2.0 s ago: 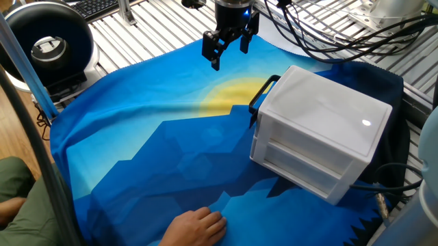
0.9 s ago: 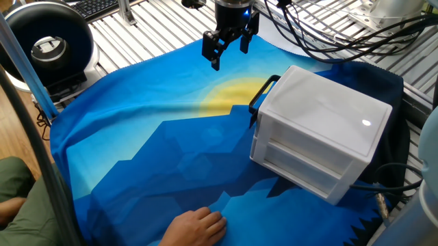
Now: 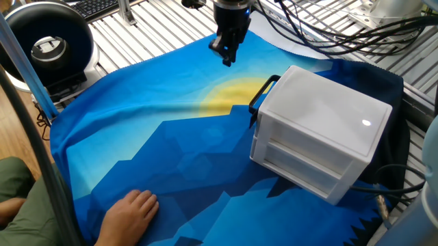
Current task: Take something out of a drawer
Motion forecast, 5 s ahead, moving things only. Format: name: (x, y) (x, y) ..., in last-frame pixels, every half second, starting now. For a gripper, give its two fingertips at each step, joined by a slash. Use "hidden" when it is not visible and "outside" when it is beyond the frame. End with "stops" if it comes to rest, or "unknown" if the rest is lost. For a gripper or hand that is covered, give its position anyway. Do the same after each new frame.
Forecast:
gripper: (228, 64)/(229, 64) (230, 63)/(230, 63) (225, 66)/(223, 59) (234, 73)/(217, 55) (251, 81)/(226, 64) (255, 81)/(229, 64) (247, 79)/(222, 62) (239, 76)/(216, 58) (239, 78)/(215, 57) (246, 81)/(223, 60) (249, 79)/(226, 57)

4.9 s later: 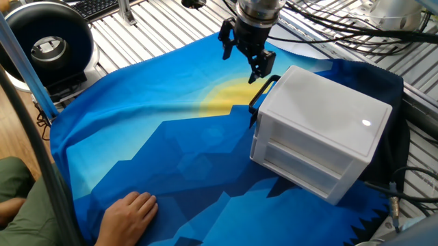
gripper: (250, 82)/(227, 61) (247, 77)/(225, 54) (258, 90)/(236, 69) (259, 93)/(237, 73) (254, 92)/(233, 73) (252, 92)/(232, 73) (255, 88)/(233, 69) (257, 90)/(235, 71) (257, 93)/(235, 74) (249, 90)/(228, 71) (249, 90)/(228, 69)

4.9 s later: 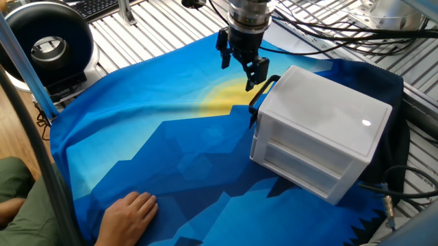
gripper: (247, 90)/(226, 70) (257, 89)/(234, 69) (259, 93)/(236, 73) (255, 91)/(233, 70) (240, 83)/(219, 60) (241, 81)/(221, 57) (247, 83)/(229, 63) (259, 87)/(241, 68) (263, 89)/(243, 69) (258, 91)/(236, 73) (258, 92)/(235, 75)

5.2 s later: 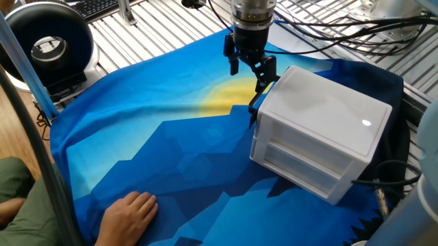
gripper: (256, 93)/(234, 77) (258, 92)/(236, 77) (256, 91)/(235, 78) (258, 91)/(238, 80) (259, 94)/(243, 85) (259, 98)/(245, 91) (262, 98)/(248, 92) (263, 99)/(250, 94) (263, 102)/(251, 98) (259, 99)/(248, 94) (253, 99)/(243, 94)

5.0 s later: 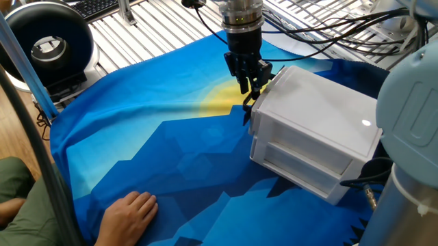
white plastic drawer with black handle: (307, 119) (299, 115) (293, 113) (287, 112) (283, 115) (281, 116) (282, 117) (279, 116) (275, 115) (271, 112) (267, 109)
white plastic drawer cabinet: (320, 133) (320, 133) (320, 133) (317, 135) (312, 140) (309, 144) stops
wooden block: hidden hidden hidden hidden hidden hidden hidden hidden (260, 105) (256, 102) (252, 100)
gripper: (254, 99)/(243, 94) (247, 98)/(237, 93) (241, 96)/(232, 91) (232, 95)/(225, 90) (227, 92)/(223, 89) (231, 90)/(224, 85) (234, 89)/(226, 82) (229, 89)/(222, 81) (223, 89)/(216, 82) (219, 86)/(213, 79) (217, 82)/(211, 76)

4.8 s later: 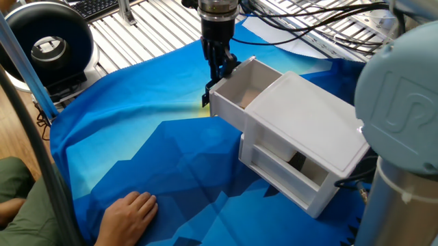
white plastic drawer with black handle: (269, 111) (263, 107) (259, 103) (262, 105) stops
wooden block: (254, 101) (248, 98) (244, 96) (247, 97) stops
gripper: (218, 84)/(212, 78) (214, 81)/(209, 75) (209, 79)/(204, 72) (214, 79)/(207, 69) (218, 81)/(210, 72) (218, 76)/(210, 67) (224, 68)/(216, 58) (230, 66)/(230, 56) (232, 65)/(236, 61) (235, 63)/(235, 63) (221, 62)/(227, 58)

